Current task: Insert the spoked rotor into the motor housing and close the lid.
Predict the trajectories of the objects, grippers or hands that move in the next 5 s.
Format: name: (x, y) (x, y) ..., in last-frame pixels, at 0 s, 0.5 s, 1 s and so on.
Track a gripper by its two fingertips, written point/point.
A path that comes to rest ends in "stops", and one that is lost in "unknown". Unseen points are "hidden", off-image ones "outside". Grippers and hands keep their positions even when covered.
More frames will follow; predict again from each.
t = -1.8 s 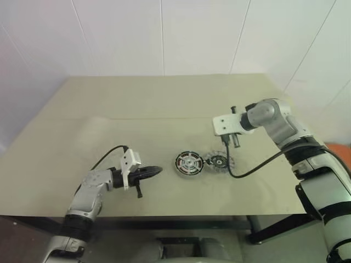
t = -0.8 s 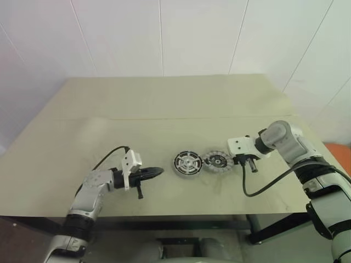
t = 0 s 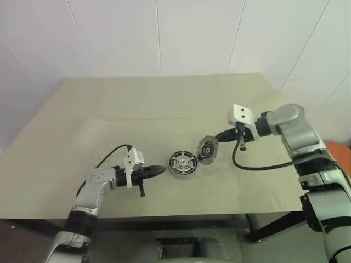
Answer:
grey round motor lid: (208, 150) (201, 158) (195, 160) (188, 162) (186, 164) (184, 166) (184, 166) (184, 166) (183, 166) (182, 164) (180, 158)
left gripper: (166, 168)/(166, 169) (165, 168)/(165, 170) (163, 167)/(163, 169) (162, 166)/(162, 168) (160, 165)/(161, 167) (159, 165)/(160, 166) stops
right gripper: (216, 136)/(216, 138) (200, 144)/(200, 146) (196, 143)/(196, 144) (193, 141)/(193, 142) (192, 146)/(189, 154) (189, 152)/(183, 167) (188, 145)/(182, 162) (187, 152)/(182, 171) (184, 154)/(181, 174) (182, 154)/(178, 171) (181, 148)/(175, 164)

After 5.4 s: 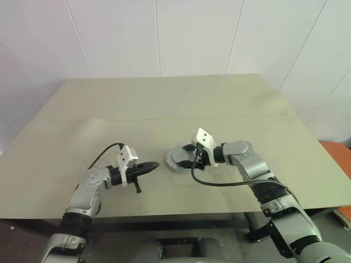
grey round motor lid: (180, 158) (183, 158) (185, 158) (186, 160) (187, 162) (186, 161) (185, 159) (186, 158) (187, 159) (189, 161) (190, 163)
round metal motor housing: (180, 161) (183, 162) (185, 162) (186, 163) (186, 163) (185, 163) (185, 163) (186, 163) (187, 163) (189, 164) (190, 165)
right gripper: (182, 147)/(176, 163) (184, 148)/(179, 164) (186, 148)/(182, 164) (187, 149)/(182, 166) (188, 152)/(183, 168) (188, 151)/(182, 167) (187, 149)/(181, 165) (187, 148)/(181, 164) (188, 148)/(183, 164) (190, 150)/(185, 166) (191, 151)/(186, 168)

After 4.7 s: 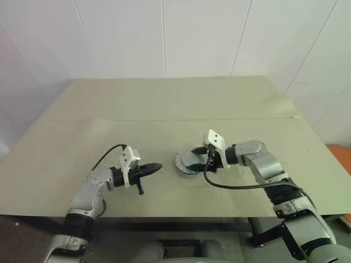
grey round motor lid: (190, 162) (190, 163) (192, 163) (192, 163) (192, 163) (192, 164) (192, 163) (191, 163) (190, 164) (186, 165) (182, 164)
round metal motor housing: (189, 165) (190, 165) (192, 165) (192, 165) (192, 166) (192, 166) (192, 166) (191, 166) (190, 166) (186, 167) (182, 167)
left gripper: (162, 165)/(162, 167) (163, 165)/(163, 167) (164, 164)/(165, 166) (173, 158)/(174, 160) (194, 155)/(194, 157) (194, 159)/(194, 161) (195, 160)/(195, 162) (195, 161)/(195, 163) (193, 161)/(193, 164) (191, 163)/(191, 165) (190, 158)/(190, 160)
right gripper: (191, 151)/(186, 167) (190, 151)/(186, 168) (192, 152)/(188, 168) (192, 152)/(188, 168) (193, 152)/(188, 168) (194, 151)/(189, 168) (200, 147)/(195, 162) (216, 156)/(207, 163) (196, 171)/(194, 173) (188, 172)/(186, 173) (194, 173)/(183, 165)

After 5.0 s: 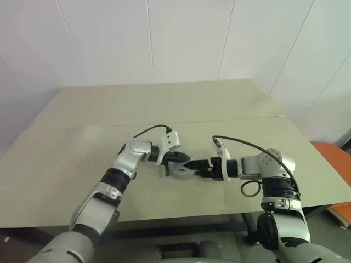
grey round motor lid: (182, 164) (180, 164) (180, 163) (171, 153) (173, 155) (173, 156) (167, 155) (165, 154) (168, 154) (172, 154) (172, 154)
round metal motor housing: (182, 167) (180, 166) (180, 165) (171, 156) (172, 157) (173, 158) (167, 156) (165, 156) (168, 156) (172, 157) (172, 157)
left gripper: (190, 158)/(190, 160) (184, 152)/(184, 154) (181, 146)/(181, 147) (152, 144)/(154, 142) (154, 141)/(155, 139) (156, 140)/(158, 138) (157, 144)/(161, 139) (152, 145)/(158, 135) (152, 144)/(158, 134) (153, 143)/(159, 132) (166, 131)/(170, 128)
right gripper: (194, 173)/(183, 165) (189, 171)/(187, 170) (188, 170)/(186, 169) (185, 153)/(182, 146) (186, 155)/(184, 152) (185, 159)/(184, 158) (180, 156)/(178, 155) (181, 152)/(177, 148) (183, 156)/(180, 154) (185, 161)/(184, 161) (181, 165)/(179, 164)

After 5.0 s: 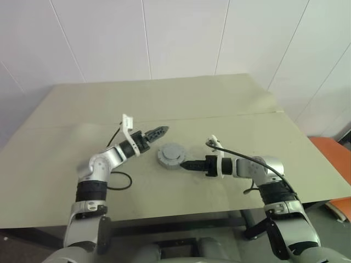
grey round motor lid: (172, 154) (173, 154) (173, 154) (173, 154) (171, 153) (170, 151) (168, 150) (165, 144) (161, 137) (158, 131) (160, 124)
round metal motor housing: (172, 157) (173, 157) (173, 157) (173, 157) (171, 156) (170, 154) (168, 153) (165, 146) (161, 140) (158, 134) (160, 127)
left gripper: (166, 131)/(169, 127) (169, 138)/(178, 145) (171, 141)/(179, 147) (172, 146)/(173, 148) (173, 146)/(174, 148) (172, 143)/(172, 145) (167, 138)/(168, 140) (161, 139)/(163, 135) (156, 141)/(158, 130) (152, 144)/(155, 127) (154, 135)/(156, 122)
right gripper: (181, 165)/(179, 164) (181, 165)/(179, 165) (181, 165)/(179, 165) (181, 165)/(177, 162) (181, 164)/(170, 156) (181, 158)/(175, 150) (180, 157)/(175, 151) (176, 150)/(172, 144) (172, 143)/(168, 136) (169, 138)/(165, 130) (170, 133)/(166, 125)

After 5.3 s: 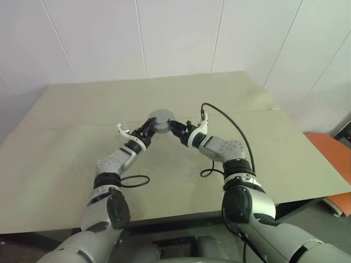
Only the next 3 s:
grey round motor lid: (162, 119) (147, 116) (127, 117) (110, 126) (93, 134) (96, 135) (101, 135)
round metal motor housing: (162, 122) (147, 118) (127, 119) (110, 128) (93, 136) (96, 137) (101, 137)
left gripper: (155, 129)/(156, 117) (141, 125)/(141, 114) (121, 125)/(119, 115) (106, 131)/(102, 123) (91, 138)/(85, 130) (105, 130)/(108, 132) (123, 128)/(139, 130)
right gripper: (171, 130)/(168, 121) (168, 131)/(163, 119) (167, 130)/(160, 120) (172, 130)/(163, 133) (177, 130)/(166, 145) (181, 131)/(170, 145) (186, 132)/(174, 146)

